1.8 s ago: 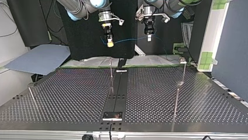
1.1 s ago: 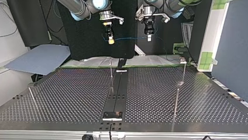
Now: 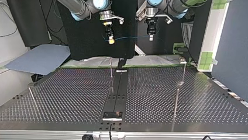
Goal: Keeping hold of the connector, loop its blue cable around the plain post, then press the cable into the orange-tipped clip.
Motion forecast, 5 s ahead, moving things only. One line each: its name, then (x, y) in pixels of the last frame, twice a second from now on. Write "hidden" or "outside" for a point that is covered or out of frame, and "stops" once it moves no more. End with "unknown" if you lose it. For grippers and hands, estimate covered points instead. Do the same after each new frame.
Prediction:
blue cable with connector: (141, 38) (141, 40) (141, 47) (139, 56) (139, 63) (142, 70) (145, 77) (151, 85) (157, 93) (163, 99) (164, 101)
robot's left gripper: (151, 40) (151, 44) (155, 52) (162, 59) (169, 64) (173, 74) (181, 81) (190, 94) (203, 105) (213, 113) (201, 111)
robot's right gripper: (112, 41) (114, 41) (113, 51) (108, 63) (107, 69) (106, 76) (105, 80) (104, 84) (104, 87) (108, 89) (109, 91)

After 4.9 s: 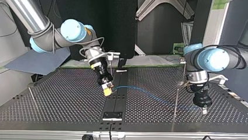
blue cable with connector: (165, 101) (163, 99) (163, 99) (163, 99) (162, 98) (162, 98) (162, 99) (162, 97) (160, 95) (159, 93) (158, 91)
robot's left gripper: (205, 113) (200, 110) (195, 106) (187, 102) (187, 102) (186, 97) (185, 97) (186, 98) (184, 96) stops
robot's right gripper: (109, 91) (109, 92) (113, 88) (117, 84) (120, 79) (121, 78) (121, 77) (121, 74) (125, 66) (127, 60) (123, 55)

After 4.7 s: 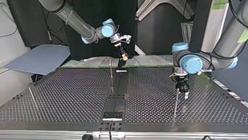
blue cable with connector: (159, 92) (157, 90) (155, 88) (153, 87) (152, 86) (151, 86) (150, 86) (149, 86) (148, 86) (147, 86) (149, 86)
robot's right gripper: (126, 57) (122, 52) (115, 47) (110, 44) (108, 45) (105, 44) (102, 44) (101, 46) (99, 46) (93, 48) (98, 48)

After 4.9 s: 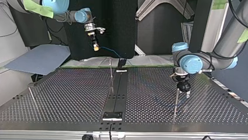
blue cable with connector: (148, 86) (153, 86) (155, 86) stops
robot's left gripper: (185, 95) (184, 95) (181, 92) (181, 89) (183, 83) (191, 76) (207, 85) (199, 93) (193, 86) (189, 82) (187, 81)
robot's right gripper: (97, 49) (103, 47) (106, 45) (107, 45) stops

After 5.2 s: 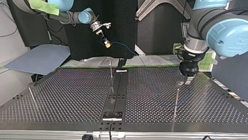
robot's left gripper: (186, 79) (187, 78) (194, 77) (194, 77) (193, 77) (181, 82) (165, 77) (159, 80) (158, 88) (154, 100) (155, 98)

